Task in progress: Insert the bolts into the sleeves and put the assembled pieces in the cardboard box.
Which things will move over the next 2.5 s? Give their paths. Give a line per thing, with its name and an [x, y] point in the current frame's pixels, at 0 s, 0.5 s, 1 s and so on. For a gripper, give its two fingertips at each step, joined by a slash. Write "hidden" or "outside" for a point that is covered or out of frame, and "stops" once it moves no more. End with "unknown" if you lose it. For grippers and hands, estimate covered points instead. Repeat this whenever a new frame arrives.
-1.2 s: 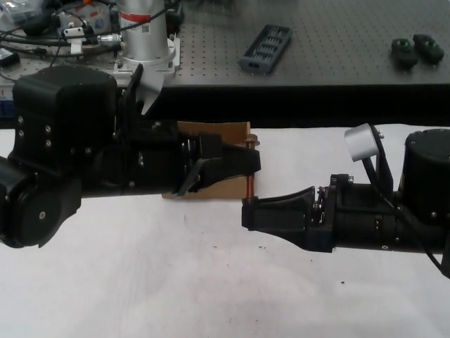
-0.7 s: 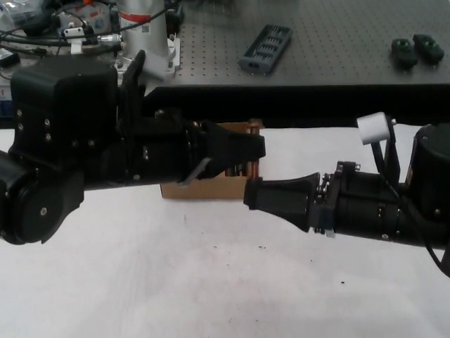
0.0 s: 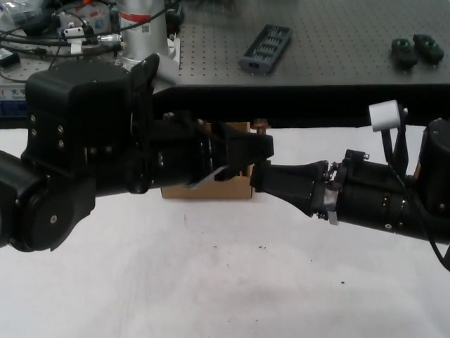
copper-colored bolt: [260, 155] [272, 161] [240, 124] [219, 125] [200, 151] [185, 166]
black cylindrical sleeve: [260, 176] [271, 151] [239, 117] [218, 119] [200, 149] [185, 166]
robot's left gripper: [259, 154]/[265, 153] [207, 137]/[230, 132] [159, 66]/[180, 54] [98, 162]/[119, 163] [26, 165]/[52, 167] [40, 160]/[64, 162]
robot's right gripper: [259, 173]/[262, 173] [273, 165]/[275, 165] [225, 112]/[229, 112] [216, 127]/[221, 129] [199, 140]/[211, 143] [203, 132]/[216, 137]

